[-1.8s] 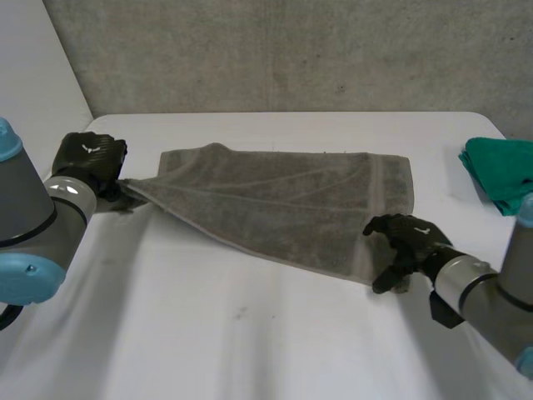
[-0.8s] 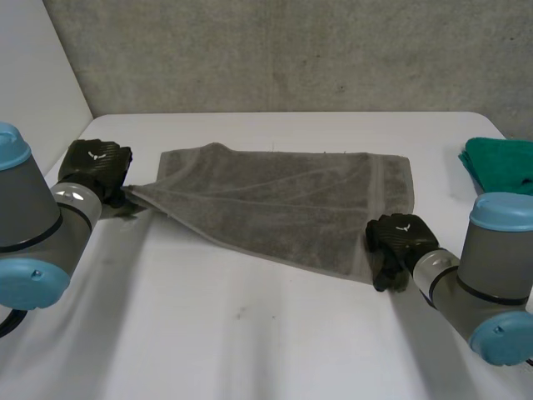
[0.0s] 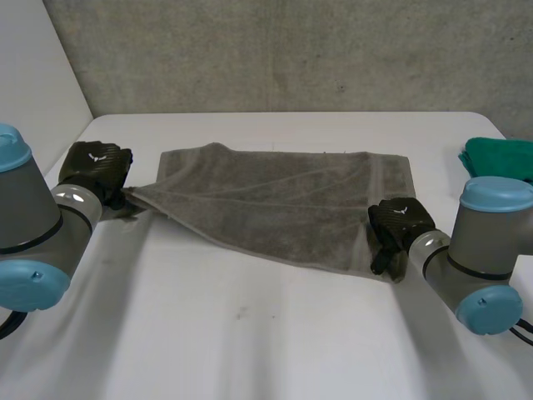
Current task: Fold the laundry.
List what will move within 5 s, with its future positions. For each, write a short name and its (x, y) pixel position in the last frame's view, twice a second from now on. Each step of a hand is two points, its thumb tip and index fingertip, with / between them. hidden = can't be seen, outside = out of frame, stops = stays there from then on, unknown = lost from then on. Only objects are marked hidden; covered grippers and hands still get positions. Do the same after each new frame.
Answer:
gray towel: (286, 204) (287, 205) (286, 205) (282, 204) (278, 202) (284, 238) (287, 248) (293, 242) (293, 242) (295, 240) (300, 242)
left robot hand: (122, 202)/(122, 187) (124, 205)/(124, 189) (125, 206)/(126, 190) (125, 207)/(126, 191) (126, 207)/(127, 192) (107, 277)/(122, 253) (143, 219)/(155, 198) (172, 179)/(180, 112) (170, 218)/(179, 144) (168, 226)/(178, 150) (168, 228)/(178, 151)
right robot hand: (376, 270)/(375, 236) (386, 284)/(374, 237) (392, 284)/(375, 236) (392, 265)/(378, 229) (392, 246)/(382, 222) (459, 281)/(439, 258) (460, 252)/(443, 229) (461, 202)/(451, 143) (449, 278)/(433, 228) (490, 266)/(482, 238) (498, 281)/(485, 239)

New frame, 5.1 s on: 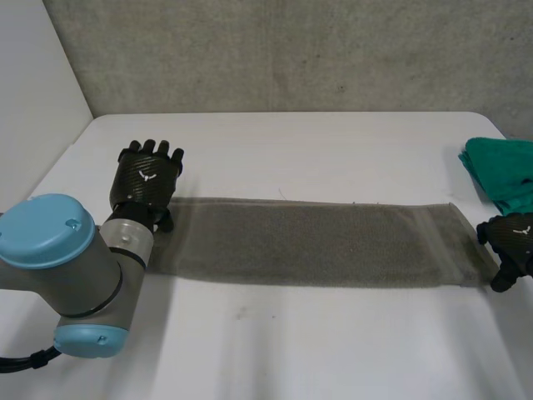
gray towel: (301, 243) (314, 245) (327, 247) (334, 248) (315, 249) (296, 250) (277, 250) (257, 252) stops
left robot hand: (167, 228)/(178, 152) (162, 221)/(172, 143) (157, 213)/(165, 134) (156, 208)/(163, 127) (170, 211)/(181, 130) (184, 214)/(199, 132) (198, 217)/(215, 134) (209, 220)/(222, 135) (218, 244)/(237, 168) (232, 208)/(268, 125) (238, 200)/(278, 115)
right robot hand: (497, 287)/(482, 240) (477, 255)/(459, 214) (456, 223)/(436, 188) (434, 200)/(412, 169) (405, 210)/(384, 181) (376, 219)/(356, 193) (343, 230)/(324, 197) (292, 242)/(273, 172) (308, 245)/(285, 178) (291, 293)/(263, 218) (275, 304)/(248, 245)

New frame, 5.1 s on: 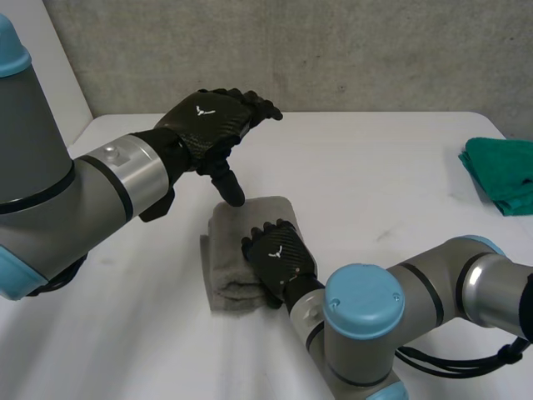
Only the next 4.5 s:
gray towel: (257, 255) (255, 246) (346, 215) (376, 209) (379, 208) (379, 207) (396, 195) (459, 139) (498, 148) (501, 158)
left robot hand: (238, 202)/(279, 117) (236, 207)/(276, 123) (237, 207)/(275, 123) (239, 207)/(277, 122) (239, 209)/(277, 124) (238, 211)/(276, 127) (237, 216)/(274, 132) (240, 214)/(276, 130) (243, 213)/(279, 128) (242, 206)/(278, 118)
right robot hand: (273, 303)/(247, 249) (268, 282)/(244, 238) (374, 231)/(357, 192) (411, 239)/(388, 199) (414, 238)/(391, 199) (411, 231)/(391, 194) (426, 212)/(409, 180) (486, 142)/(472, 107) (530, 150)/(521, 115) outside

